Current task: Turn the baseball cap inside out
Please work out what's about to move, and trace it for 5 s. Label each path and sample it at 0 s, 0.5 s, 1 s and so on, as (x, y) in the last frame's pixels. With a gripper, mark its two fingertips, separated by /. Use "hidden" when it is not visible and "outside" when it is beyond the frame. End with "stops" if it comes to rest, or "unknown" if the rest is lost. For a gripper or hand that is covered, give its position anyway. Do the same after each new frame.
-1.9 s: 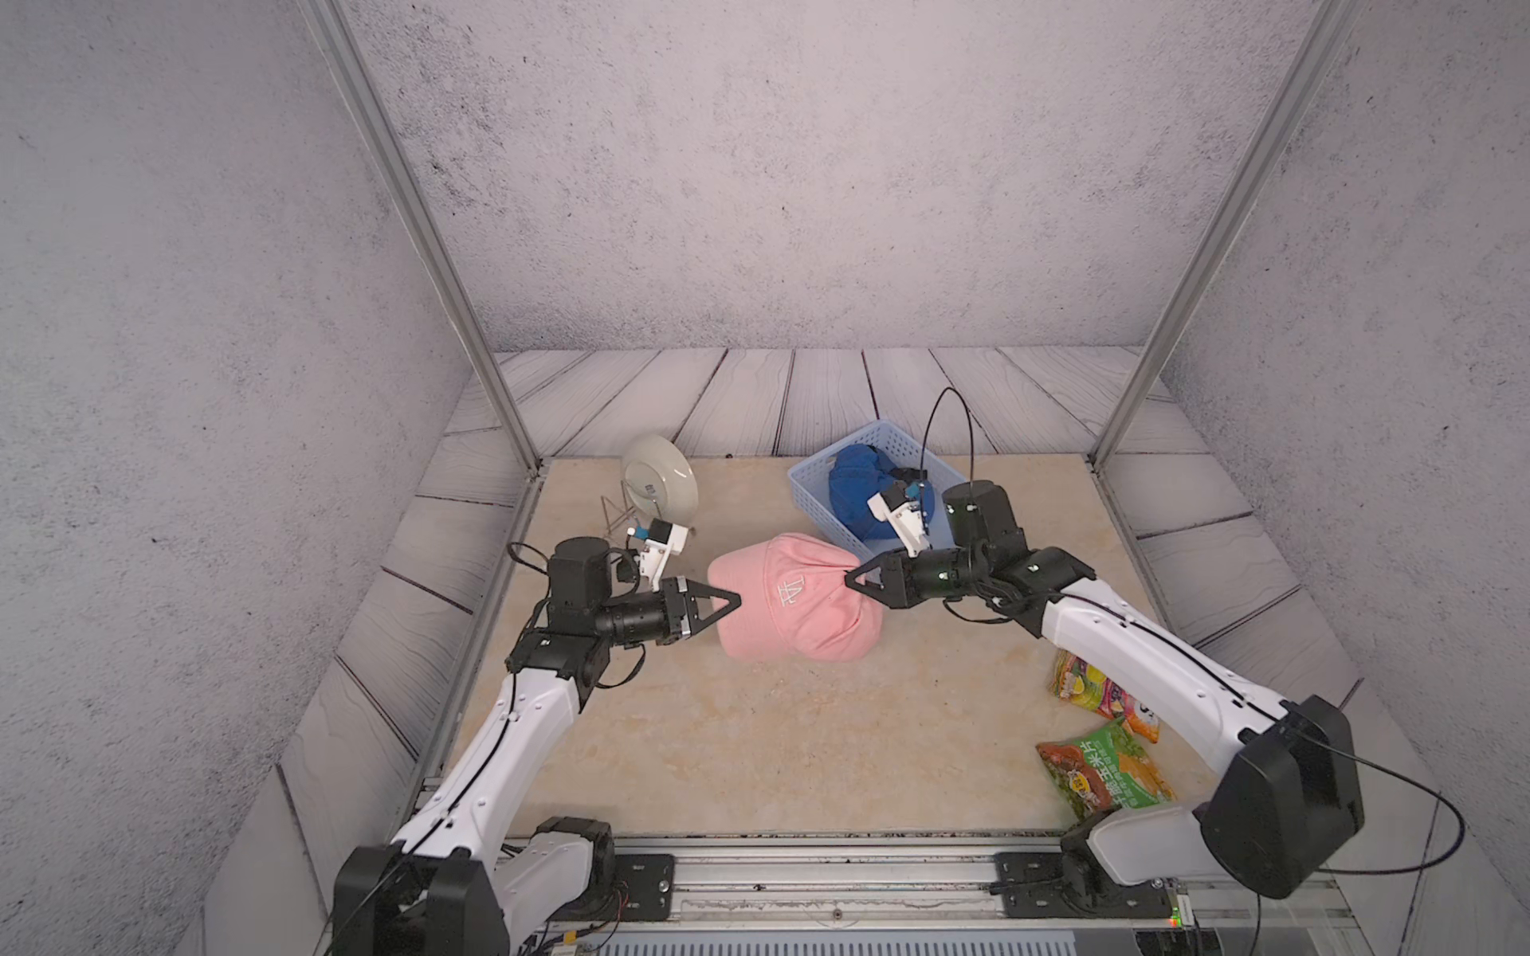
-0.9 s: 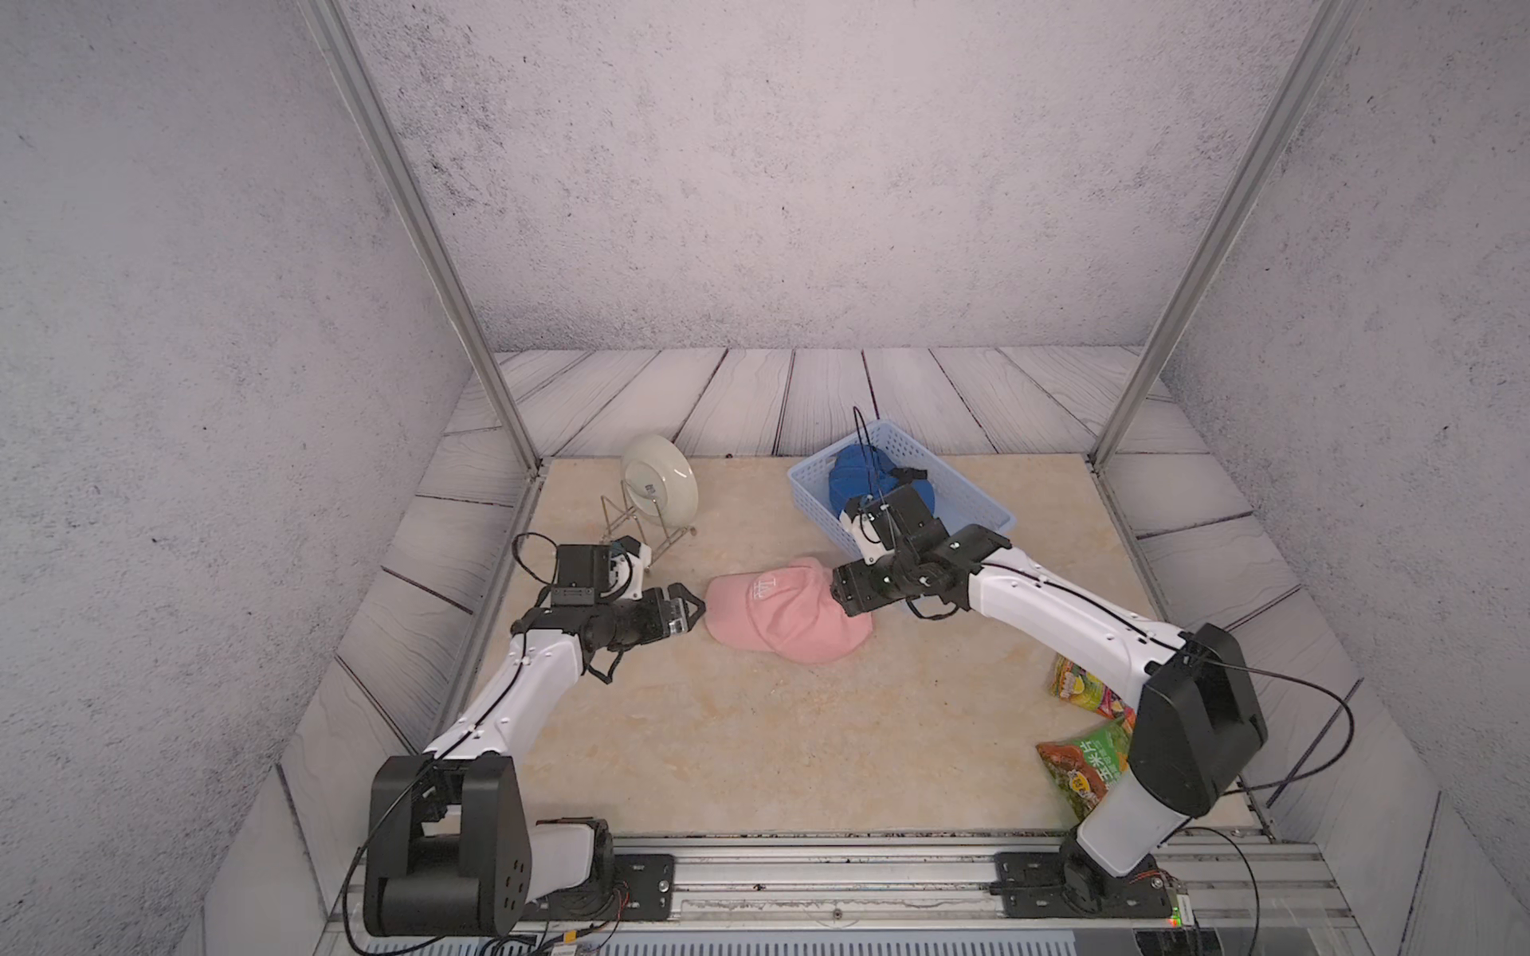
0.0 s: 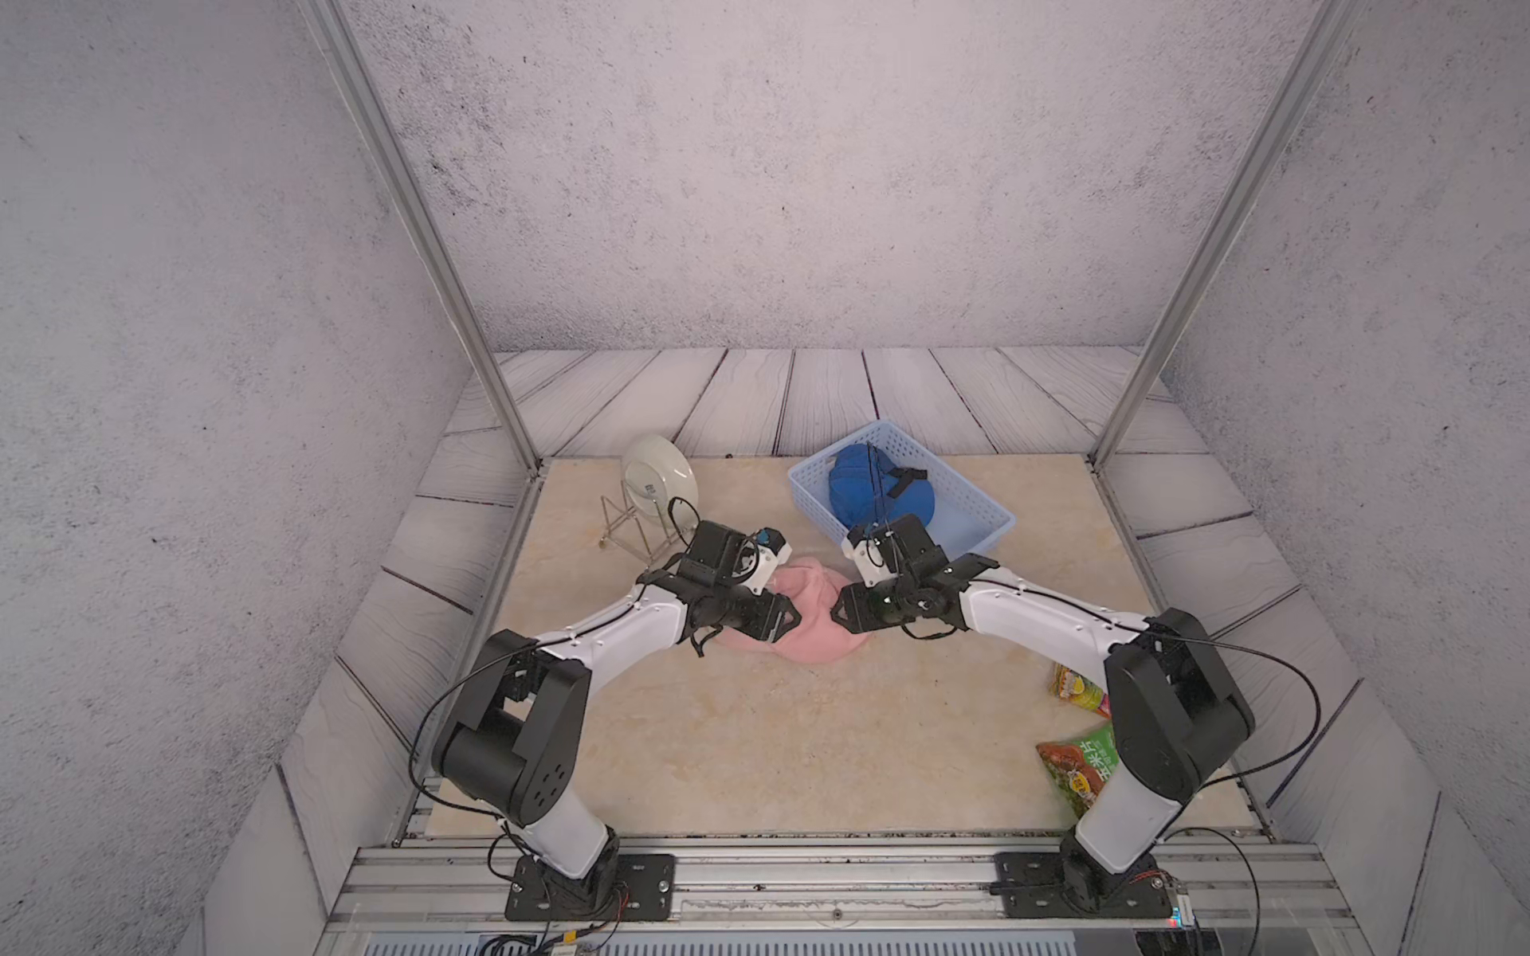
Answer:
pink baseball cap: (801, 609) (792, 595) (783, 581) (774, 566) stops
blue baseball cap: (880, 492) (880, 492) (880, 492) (880, 492) (880, 492) (880, 492) (878, 492) (870, 492) (899, 465) (942, 466) (949, 484)
robot's left gripper: (777, 611)/(801, 621) (788, 606)/(790, 607) (771, 578)/(772, 579) (742, 552)/(780, 565) (713, 553)/(767, 568) (725, 571)/(775, 587) (728, 571)/(778, 587) (727, 574)/(776, 588) (719, 551)/(772, 568) (781, 520)/(840, 557) (859, 529)/(914, 585)
robot's right gripper: (832, 616)/(852, 613) (833, 610)/(835, 610) (814, 579)/(815, 579) (800, 563)/(829, 555) (894, 495)/(946, 500) (901, 494)/(943, 509) (888, 490)/(925, 508) (891, 490)/(903, 498) (914, 454)/(917, 455) (976, 463)/(978, 464) (1001, 500)/(1003, 502)

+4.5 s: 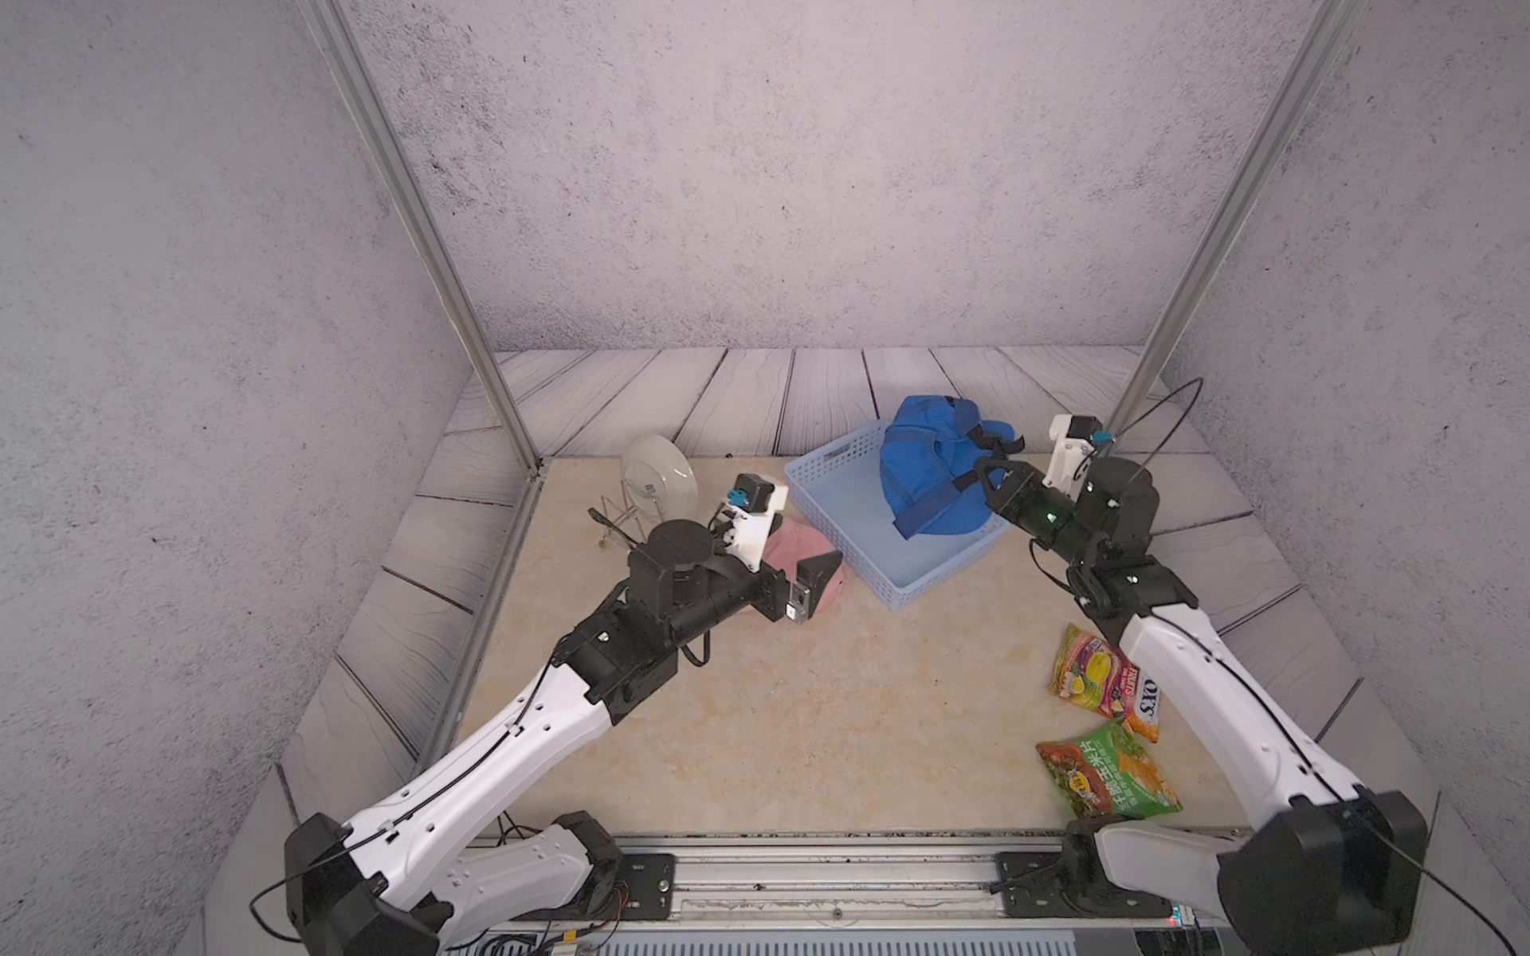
blue baseball cap: (942, 466) (949, 484) (956, 495) (960, 493) (947, 512) (849, 572) (869, 612) (877, 620) (871, 621) (856, 619) (833, 646)
robot's left gripper: (781, 520)/(840, 557) (859, 529)/(914, 585) (894, 514)/(938, 567) (897, 514)/(925, 549) (907, 512)/(908, 513) (876, 527)/(877, 529) (882, 553)/(884, 555) (892, 562)/(894, 563) (882, 560)/(883, 561) (876, 562)/(878, 564) (838, 565)/(839, 566)
robot's right gripper: (976, 463)/(978, 464) (1001, 500)/(1003, 502) (999, 503)/(1001, 505) (1003, 502)/(1004, 505) (996, 511)/(997, 517) (970, 543)/(990, 576) (961, 586)/(1006, 560) (899, 614)/(950, 560) (876, 585)/(939, 540) (876, 578)/(930, 542) (870, 580)/(871, 578)

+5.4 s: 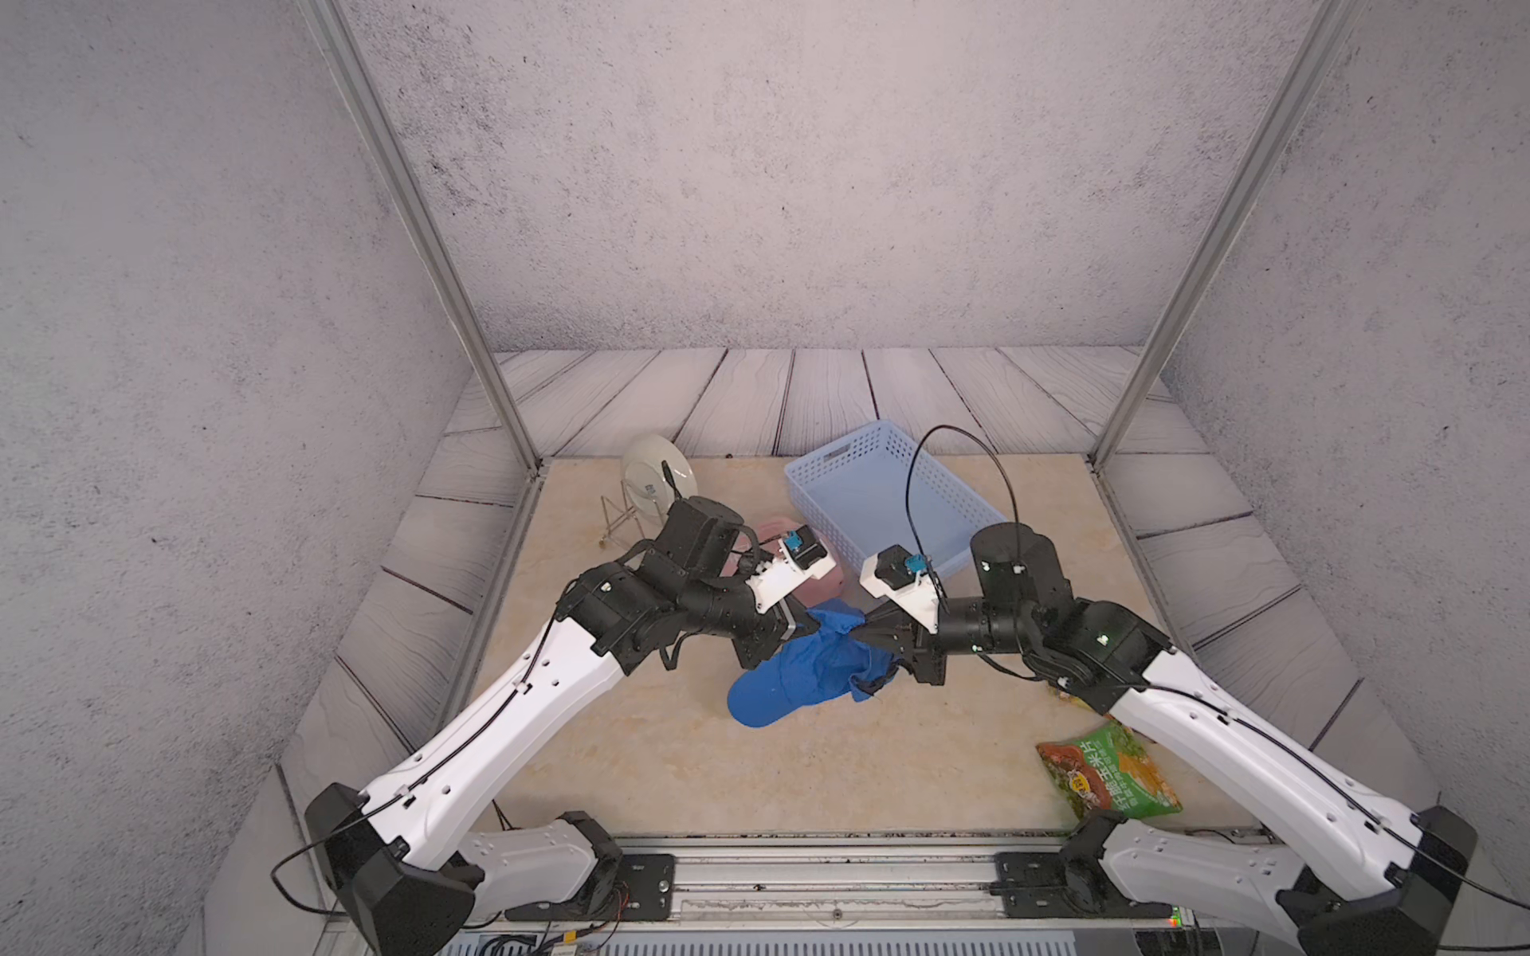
blue baseball cap: (815, 667) (839, 717) (830, 707) (837, 681) (846, 667) (868, 657) (868, 648) (870, 648) (871, 653) (876, 670) (882, 685)
robot's left gripper: (816, 625)/(817, 627) (823, 641)/(836, 692) (846, 655)/(859, 710) (848, 655)/(850, 657) (856, 636)/(857, 639) (876, 627)/(877, 629) (802, 585)/(840, 624) (791, 584)/(832, 630) (825, 593)/(858, 651) (844, 613)/(863, 646) (845, 611)/(846, 612)
robot's right gripper: (851, 633)/(851, 630) (841, 679)/(840, 678) (845, 663)/(844, 661) (860, 625)/(862, 618) (889, 662)/(911, 604) (881, 638)/(908, 575) (886, 607)/(887, 605) (888, 619)/(890, 617) (884, 629)/(885, 628) (881, 639)/(882, 639) (880, 674)/(880, 674)

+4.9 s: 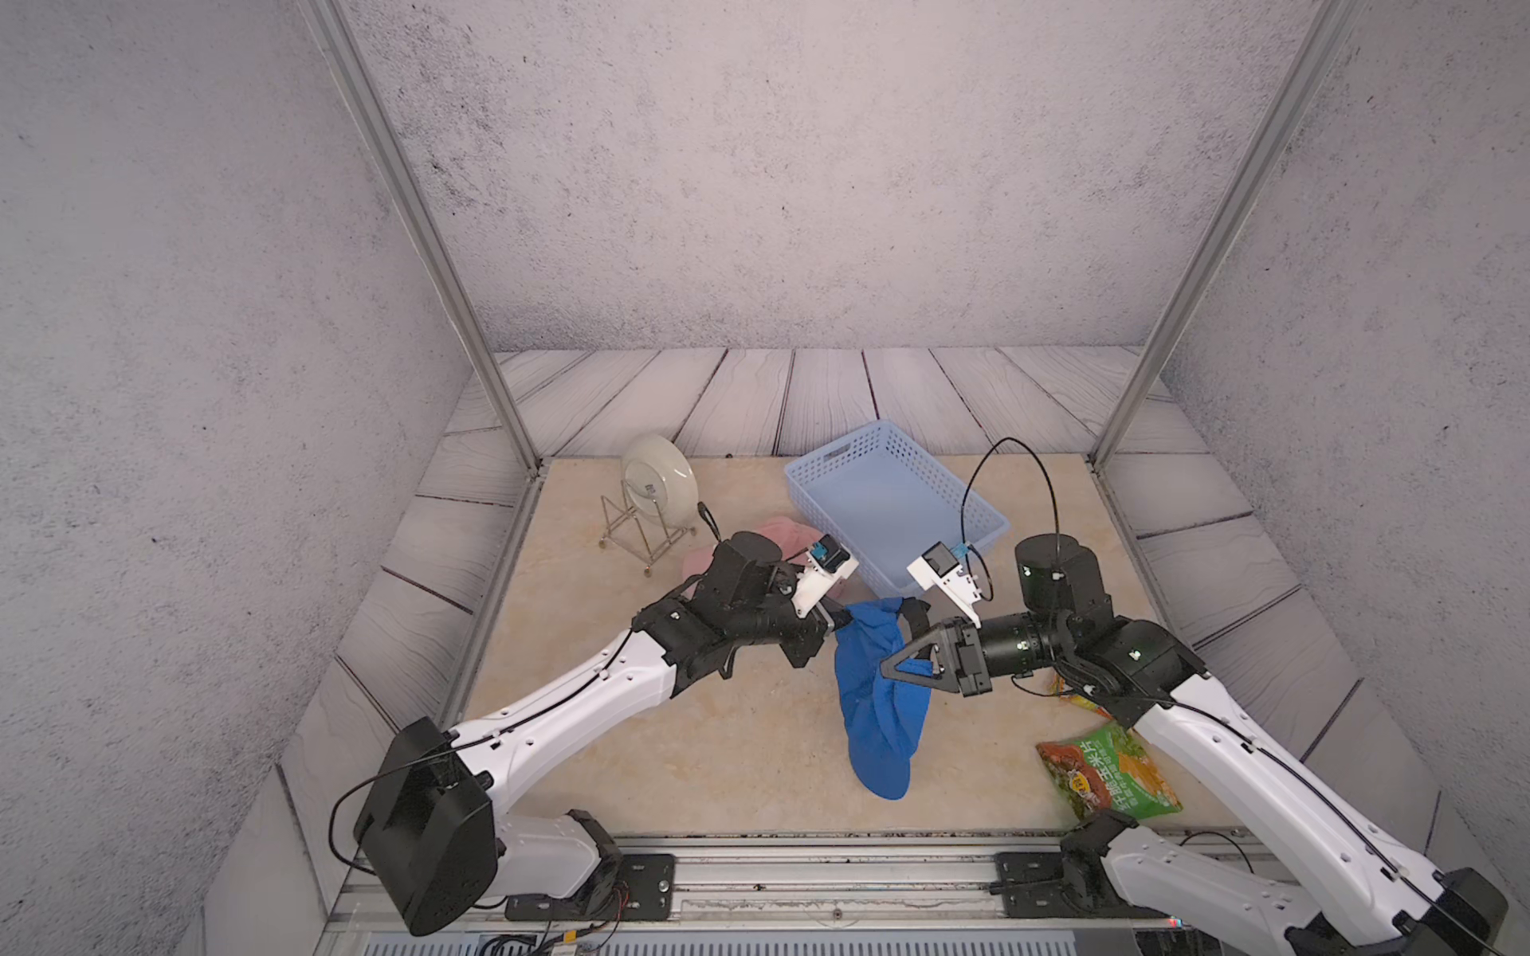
blue baseball cap: (882, 688) (880, 672) (884, 679) (881, 665) (877, 651) (857, 626) (831, 619) (818, 631) (806, 640) (800, 629) (818, 629)
robot's left gripper: (848, 615)/(849, 617) (830, 604)/(832, 606) (762, 588)/(808, 637) (800, 617)/(830, 657) (834, 625)/(858, 664) (854, 625)/(855, 626) (794, 622)/(795, 623) (781, 606)/(783, 606) (787, 603)/(788, 603) (800, 597)/(801, 597) (812, 599)/(812, 600)
robot's right gripper: (881, 671)/(881, 670) (886, 665)/(886, 665) (870, 642)/(870, 641) (866, 613)/(866, 612) (862, 618)/(862, 617) (862, 623)/(862, 623) (859, 614)/(859, 613) (884, 611)/(903, 600) (910, 616)/(926, 632) (872, 603)/(883, 630) (857, 589)/(863, 596)

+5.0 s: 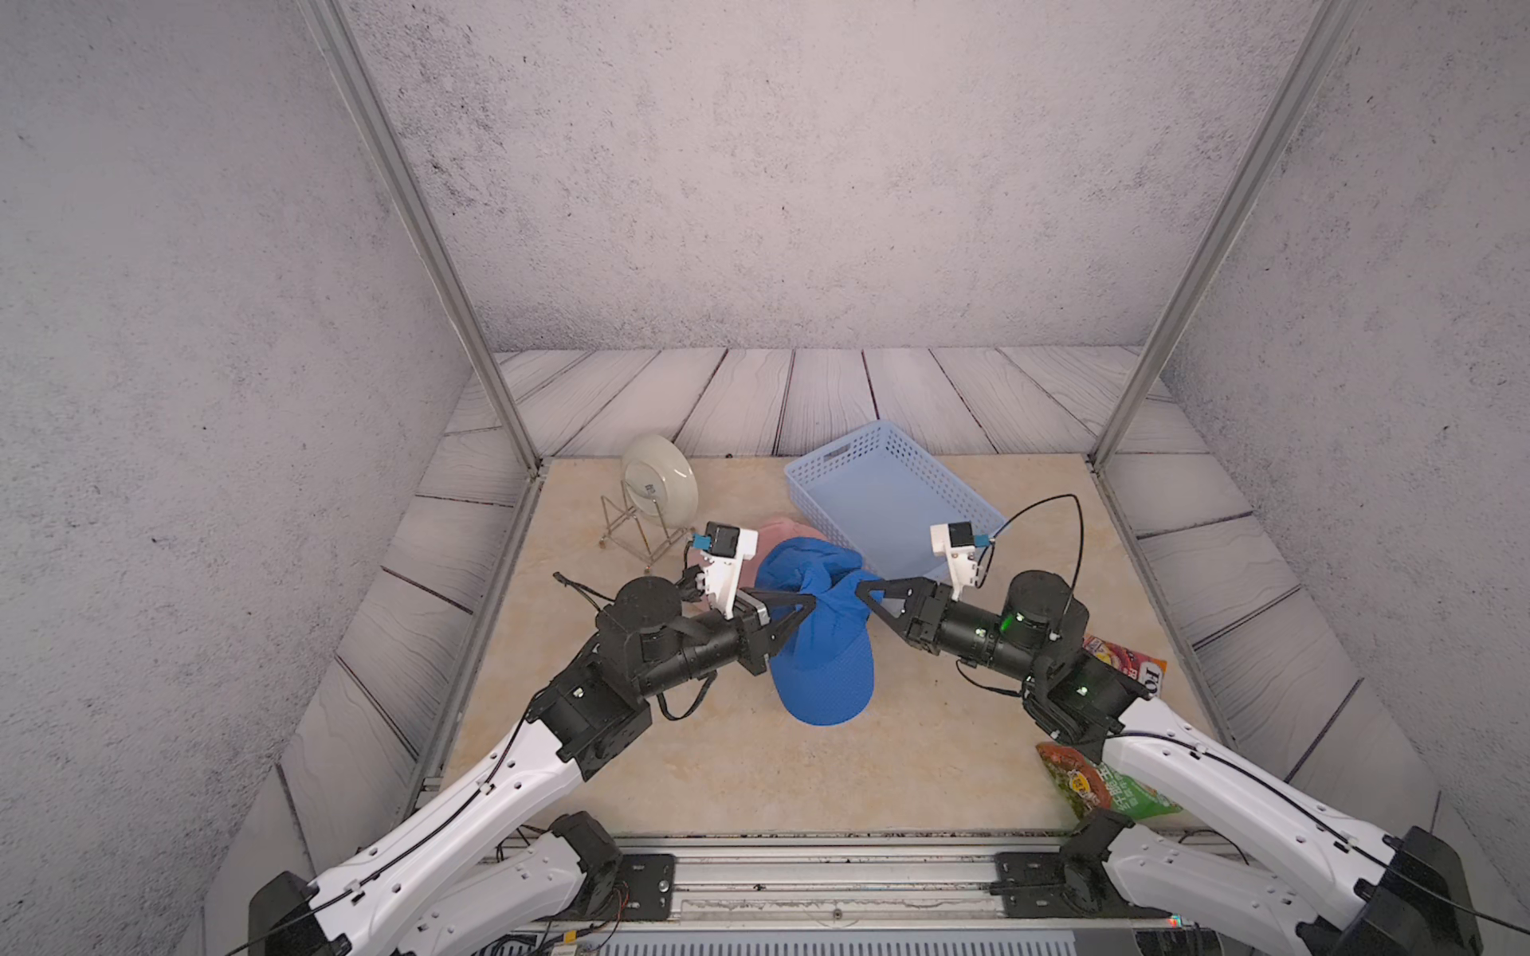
blue baseball cap: (818, 629) (820, 641) (822, 654) (825, 667) (823, 677) (840, 671) (878, 634) (866, 651) (867, 659) (818, 645) (841, 663)
robot's left gripper: (812, 599)/(812, 600) (796, 626)/(797, 627) (798, 625)/(799, 626) (815, 637)/(816, 639) (820, 647)/(820, 648) (829, 652)/(833, 659) (742, 600)/(794, 650) (808, 599)/(844, 654) (852, 620)/(868, 650) (829, 628)/(830, 629) (842, 640)/(843, 641)
robot's right gripper: (857, 589)/(863, 596) (857, 620)/(859, 621) (917, 609)/(954, 625) (866, 593)/(901, 627) (831, 599)/(867, 631) (830, 633)/(833, 635) (873, 626)/(874, 624) (875, 640)/(876, 638) (879, 645)/(879, 642) (933, 614)/(966, 588) (895, 624)/(920, 602)

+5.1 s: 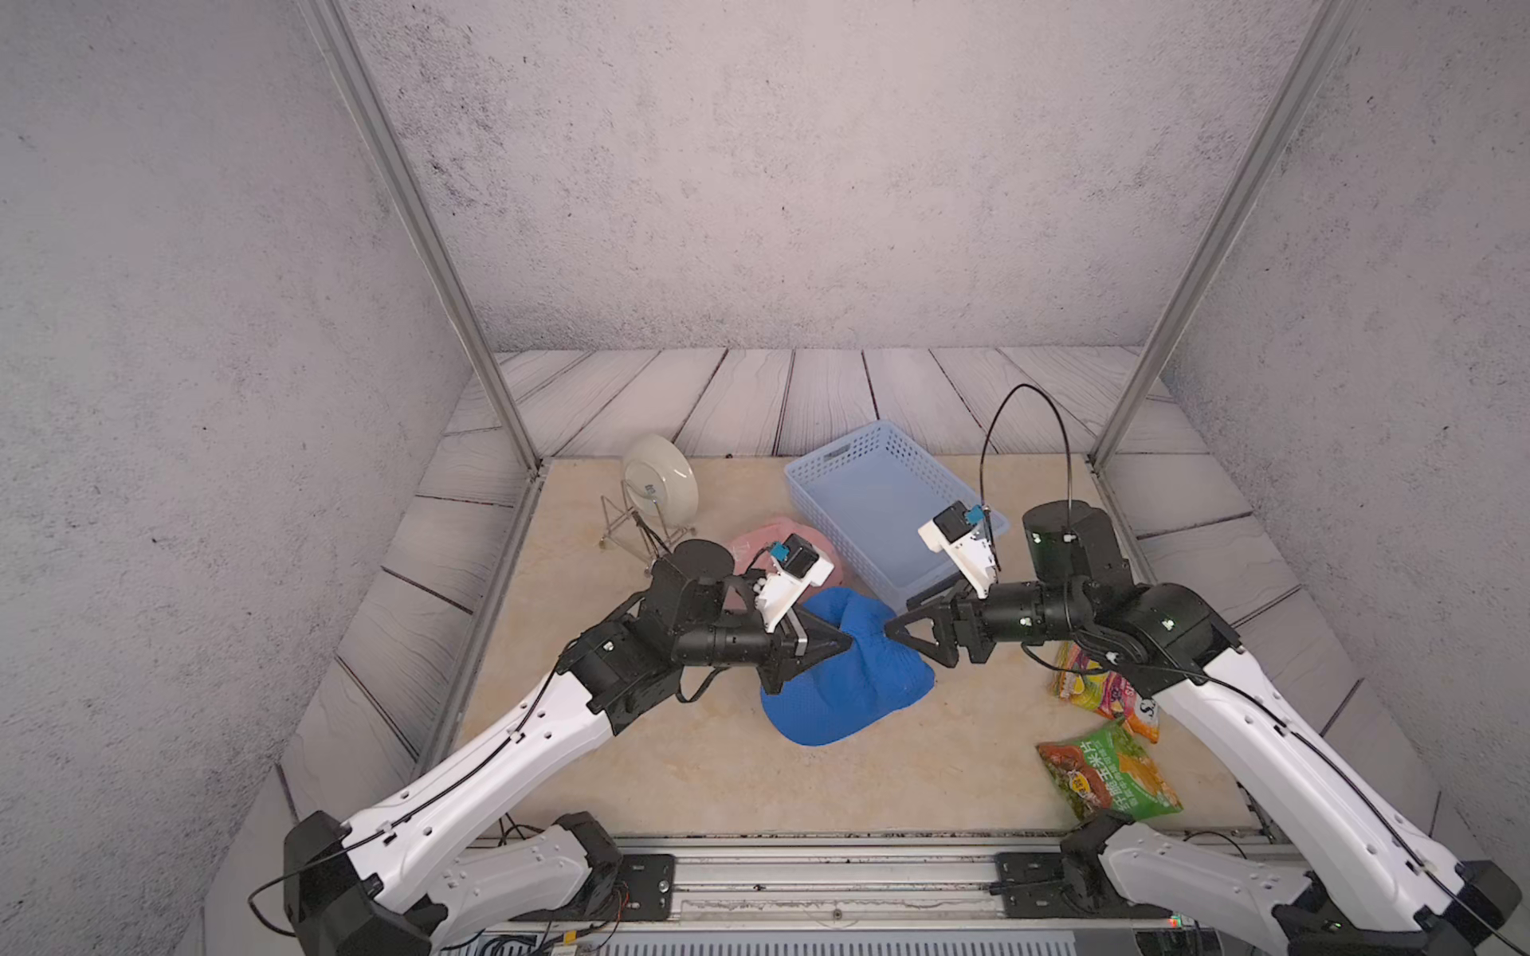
blue baseball cap: (846, 667) (851, 669) (855, 672) (859, 674) (861, 677) (866, 676) (887, 618) (892, 541) (868, 534) (850, 554) (841, 574)
robot's left gripper: (848, 640)/(849, 642) (855, 643)/(856, 644) (857, 640)/(858, 641) (861, 642)/(862, 644) (863, 642)/(863, 643) (861, 637)/(861, 639) (772, 593)/(816, 602) (804, 598)/(831, 591) (823, 561)/(836, 563) (785, 560)/(787, 560) (798, 556)/(799, 556)
robot's right gripper: (886, 630)/(908, 607) (884, 654)/(897, 636) (886, 663)/(900, 645) (886, 644)/(890, 638) (878, 664)/(895, 636) (883, 651)/(886, 646) (905, 584)/(907, 583) (903, 489)/(905, 489) (899, 486)/(901, 487) (940, 547)/(963, 550) (942, 585)/(979, 595)

